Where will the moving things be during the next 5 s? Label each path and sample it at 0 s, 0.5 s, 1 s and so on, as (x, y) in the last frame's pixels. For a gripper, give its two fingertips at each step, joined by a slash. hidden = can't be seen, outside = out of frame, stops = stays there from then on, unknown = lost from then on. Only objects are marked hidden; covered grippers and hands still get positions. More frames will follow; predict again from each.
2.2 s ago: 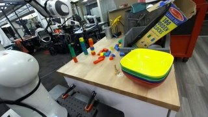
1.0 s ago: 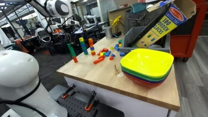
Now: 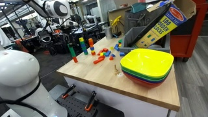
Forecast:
gripper: (71, 47)/(67, 46) (71, 47)/(67, 45) (71, 47)/(67, 45) (70, 47)/(66, 45) (69, 47)/(66, 46) (69, 47)/(65, 46) (69, 47)/(65, 46) (69, 47)/(65, 45) (69, 47)/(65, 45) (72, 45)/(68, 44) (73, 41)/(69, 40)

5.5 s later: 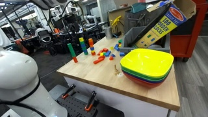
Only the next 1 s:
gripper: (79, 37)/(75, 36) (92, 32)/(85, 34) (96, 32)/(88, 35)

